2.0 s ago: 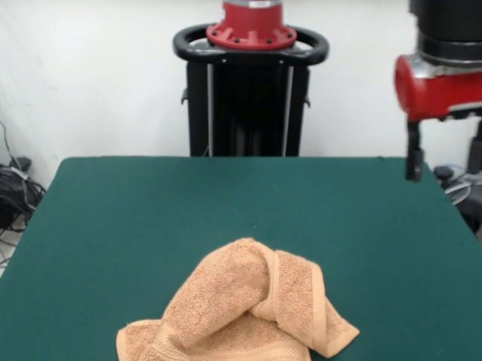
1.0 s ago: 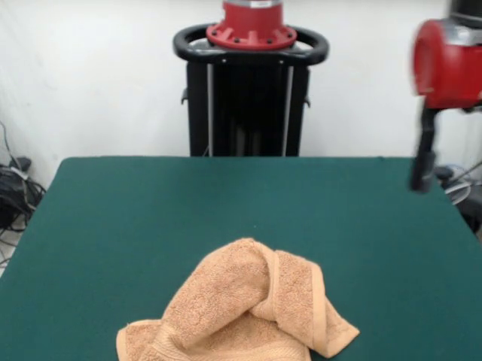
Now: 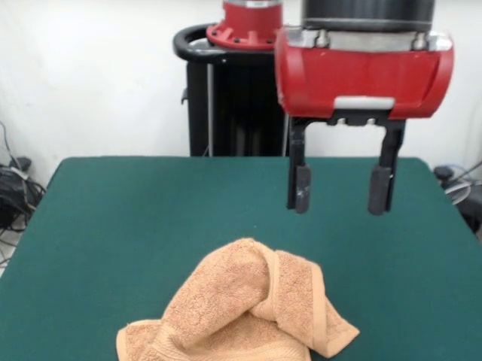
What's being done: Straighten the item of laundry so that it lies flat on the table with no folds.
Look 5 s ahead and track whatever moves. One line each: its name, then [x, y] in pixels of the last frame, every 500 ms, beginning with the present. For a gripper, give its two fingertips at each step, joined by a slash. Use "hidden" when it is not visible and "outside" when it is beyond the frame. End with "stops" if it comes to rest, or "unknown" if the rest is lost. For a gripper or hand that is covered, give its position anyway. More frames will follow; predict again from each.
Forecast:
gripper: [375, 206]/[317, 206] [389, 192]/[331, 191] [399, 202]/[343, 201] [440, 221]/[388, 219] [471, 244]/[420, 242] [398, 317]/[345, 317] [333, 351]/[286, 352] [328, 350]/[289, 353] [340, 327]/[306, 331] [343, 320]/[310, 325] [351, 346]/[319, 351]

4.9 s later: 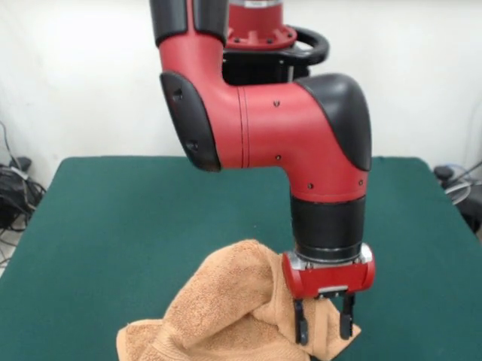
orange towel: [235, 321] [238, 323] [240, 324] [240, 324] [241, 320] [242, 312] [243, 301] [250, 290] [258, 280] [256, 272] [255, 261]
gripper: [349, 340]/[317, 345] [354, 356]/outside outside outside [343, 345]/[343, 345] [342, 303]/[342, 303] [333, 262]/[333, 262] [334, 233]/[334, 233] [334, 207]/[334, 207] [305, 193]/[305, 193] [298, 178]/[298, 178]

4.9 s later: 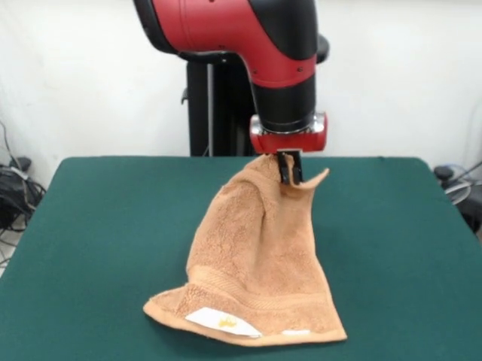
orange towel: [255, 262] [257, 250] [265, 241] [273, 233] [272, 231] [265, 228] stops
gripper: [298, 180]/[298, 180] [305, 172]/[305, 172] [320, 165]/[320, 165] [339, 158]/[339, 158] [334, 158]/[331, 158] [349, 157]/[323, 159] [354, 185]/[327, 186] [355, 238]/[326, 238] [365, 271]/[336, 270] [374, 271]/[345, 269] [382, 290]/[352, 285]

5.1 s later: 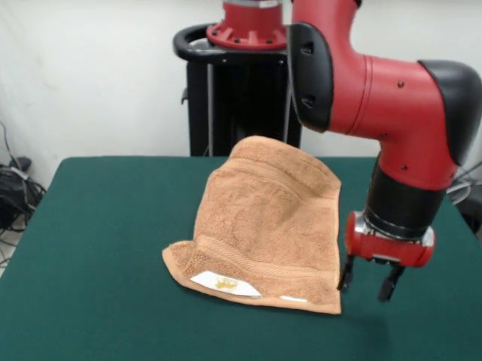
gripper: [385, 298]/[354, 292] [365, 327]/[335, 320] [349, 332]/[319, 325] [323, 334]/[293, 325] [316, 340]/[286, 332] [321, 337]/[290, 328] [327, 326]/[297, 318] [336, 303]/[307, 295] [343, 299]/[313, 292] [354, 300]/[324, 293] [375, 289]/[345, 283]

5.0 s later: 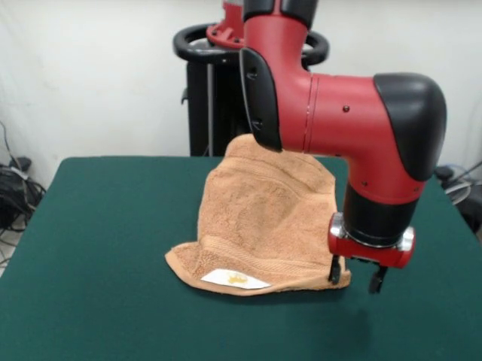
gripper: [374, 290]/[344, 284] [381, 289]/[350, 283] [386, 292]/[354, 285] [408, 265]/[377, 257] [430, 240]/[402, 225] [407, 226]/[387, 208] [386, 236]/[366, 217] [351, 239]/[333, 219] [319, 243]/[302, 222] [323, 238]/[305, 217] [321, 238]/[304, 217]

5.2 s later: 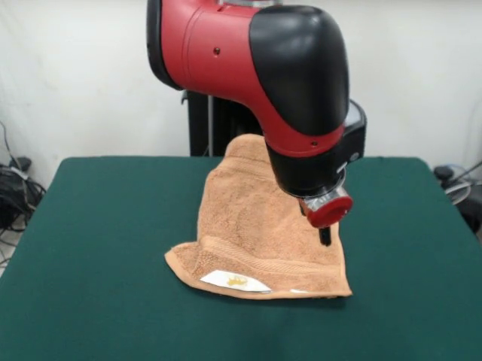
gripper: [325, 238]/[308, 216] [327, 238]/[314, 217] [311, 249]/[299, 228] [274, 248]/[264, 226] [255, 244]/[245, 223] [255, 254]/[244, 232] [281, 275]/[264, 251] [295, 290]/[275, 265] [257, 309]/[241, 284] [232, 307]/[220, 282] [238, 303]/[227, 280]

